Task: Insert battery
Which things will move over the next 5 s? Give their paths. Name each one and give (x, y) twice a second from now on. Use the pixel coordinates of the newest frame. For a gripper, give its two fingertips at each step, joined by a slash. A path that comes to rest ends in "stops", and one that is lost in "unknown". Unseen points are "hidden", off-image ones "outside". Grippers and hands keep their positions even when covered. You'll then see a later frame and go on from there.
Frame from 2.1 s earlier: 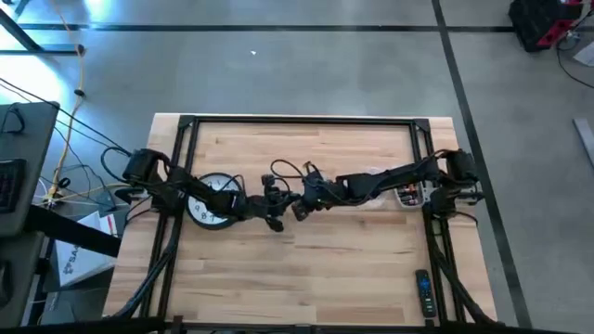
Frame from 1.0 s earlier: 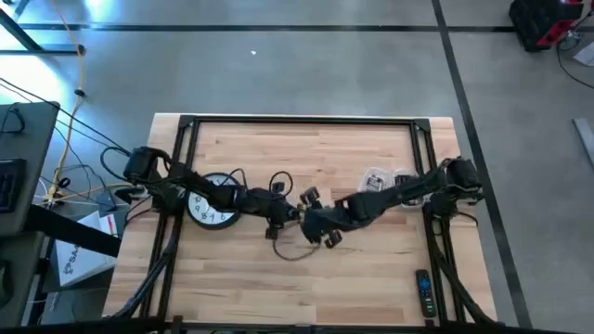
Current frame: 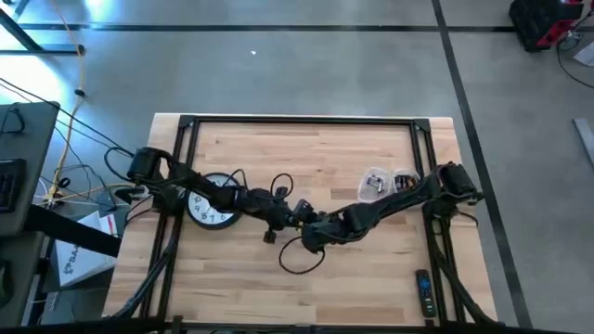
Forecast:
black flashlight: (293, 219) (293, 219) (293, 219) (293, 219) (293, 218) (291, 214) (287, 202) (283, 192) (285, 190) (291, 204) (293, 215)
left gripper: (291, 224)/(296, 214) (291, 224)/(296, 214) (291, 224)/(296, 214) (291, 224)/(296, 214) (291, 223)/(296, 214) (290, 218)/(293, 209) (289, 207)/(287, 198) (286, 196)/(280, 188) (287, 195)/(280, 187) (290, 209)/(290, 200) (291, 219)/(295, 210)
right gripper: (302, 217)/(297, 226) (302, 216)/(297, 225) (301, 217)/(297, 225) (301, 217)/(296, 225) (300, 217)/(296, 225) (297, 211)/(295, 219) (293, 197)/(294, 206) (288, 186)/(293, 194) (289, 184)/(297, 195) (299, 198)/(301, 212) (303, 210)/(300, 224)

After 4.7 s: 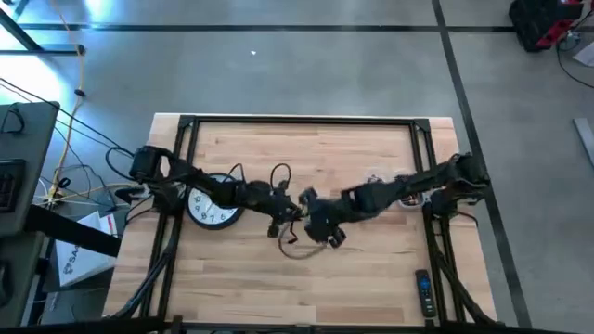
black flashlight: (293, 212) (293, 217) (293, 221) (293, 221) (293, 212) (289, 193) (291, 205) (292, 211) (292, 213) (291, 216) (288, 208)
left gripper: (291, 217)/(295, 208) (290, 221)/(295, 212) (289, 225)/(294, 216) (290, 225)/(295, 216) (292, 216)/(295, 206) (291, 198)/(287, 189) (291, 210)/(292, 200) (291, 215)/(294, 205) (290, 217)/(294, 208) (289, 219)/(293, 210) (288, 212)/(288, 203)
right gripper: (303, 207)/(301, 222) (302, 213)/(299, 225) (301, 218)/(297, 228) (301, 219)/(297, 228) (300, 209)/(299, 218) (293, 186)/(298, 197) (298, 199)/(299, 213) (300, 206)/(298, 220) (299, 210)/(296, 221) (299, 214)/(295, 223) (294, 204)/(293, 213)

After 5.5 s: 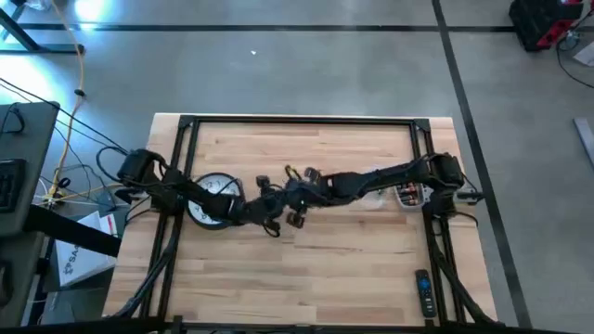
black flashlight: (284, 198) (278, 192) hidden hidden hidden (287, 225) hidden hidden (281, 195) (284, 197) hidden
left gripper: (287, 202)/(282, 193) (286, 202)/(281, 193) (290, 215)/(290, 205) (288, 224)/(292, 215) (285, 227)/(290, 219) (283, 229)/(290, 220) (285, 228)/(290, 219) (289, 218)/(291, 208) (286, 203)/(282, 193) (287, 201)/(283, 192) (289, 220)/(291, 210)
right gripper: (289, 191)/(292, 199) (286, 190)/(289, 201) (292, 204)/(291, 218) (295, 215)/(290, 227) (294, 220)/(289, 230) (294, 223)/(289, 232) (293, 222)/(289, 230) (294, 210)/(292, 219) (287, 192)/(290, 201) (288, 188)/(293, 201) (293, 205)/(293, 220)

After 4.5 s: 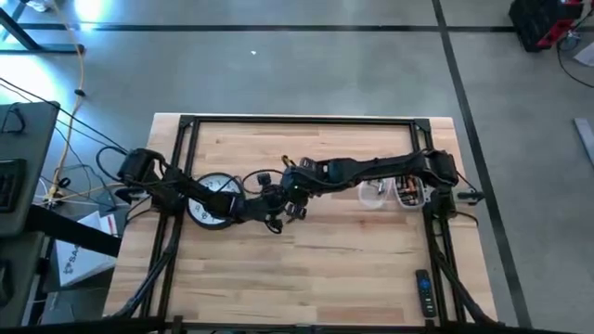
black flashlight: (284, 197) hidden (289, 220) (289, 221) (290, 222) (291, 223) (291, 222) (291, 222) hidden (291, 211) (289, 226)
left gripper: (287, 201)/(283, 192) (289, 220)/(291, 210) (286, 225)/(291, 215) (286, 225)/(292, 216) (286, 226)/(292, 216) (287, 226)/(292, 217) (287, 226)/(292, 217) (287, 226)/(292, 217) (290, 221)/(293, 212) (291, 215)/(291, 205) (290, 232)/(289, 222)
right gripper: (288, 188)/(293, 201) (293, 205)/(293, 220) (296, 207)/(296, 222) (297, 211)/(295, 225) (299, 216)/(295, 228) (300, 220)/(294, 231) (298, 220)/(294, 230) (297, 220)/(293, 229) (297, 213)/(296, 223) (295, 206)/(298, 215) (294, 221)/(297, 230)

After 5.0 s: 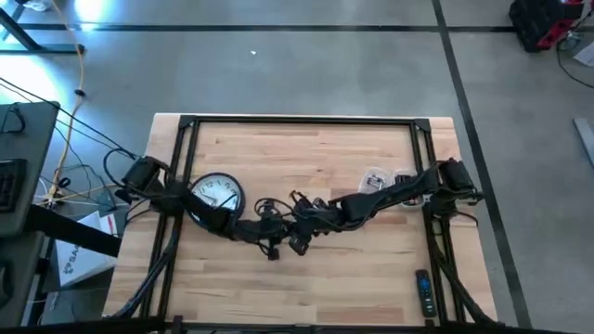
black flashlight: (289, 226) (288, 230) (288, 229) (287, 228) (287, 228) (287, 227) (287, 227) (288, 219) (290, 211) (294, 207) (300, 206)
left gripper: (290, 232)/(289, 222) (290, 235)/(287, 225) (290, 233)/(287, 223) (290, 233)/(287, 222) (290, 232)/(287, 222) (290, 232)/(287, 222) (290, 231)/(287, 221) (291, 224)/(287, 214) (293, 215)/(289, 206) (296, 211)/(292, 202) (302, 211)/(298, 202)
right gripper: (294, 221)/(297, 230) (296, 224)/(298, 234) (295, 222)/(297, 233) (294, 221)/(297, 232) (293, 221)/(296, 232) (292, 221)/(296, 231) (293, 218)/(297, 232) (301, 229)/(307, 244) (308, 238)/(316, 252) (315, 233)/(326, 244) (318, 227)/(330, 238)

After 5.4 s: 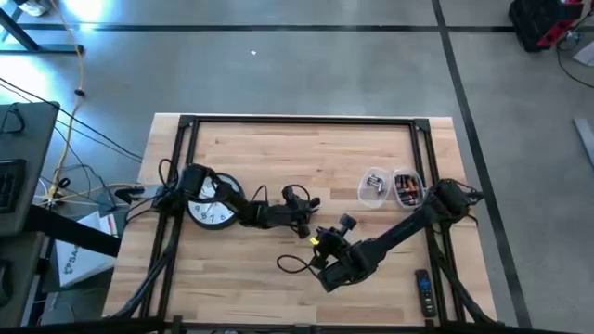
round wall clock: (214, 200) (214, 200) (214, 200) (214, 200) (214, 200) (214, 200) (214, 200) (215, 200) (221, 203) (228, 208) (227, 209)
left gripper: (306, 212)/(303, 202) (309, 213)/(303, 200) (307, 211)/(298, 196) (301, 215)/(292, 199) (293, 224)/(285, 208) (276, 225)/(268, 209) (242, 217)/(238, 199) (224, 218)/(225, 199) (231, 227)/(236, 209) (233, 226)/(238, 211) (229, 218)/(234, 204)
right gripper: (318, 227)/(330, 238) (318, 227)/(330, 238) (319, 227)/(331, 237) (328, 218)/(339, 230) (342, 205)/(351, 218) (340, 194)/(348, 209) (316, 197)/(320, 213) (300, 217)/(301, 233) (297, 230)/(296, 246) (292, 233)/(291, 249) (287, 233)/(285, 249)

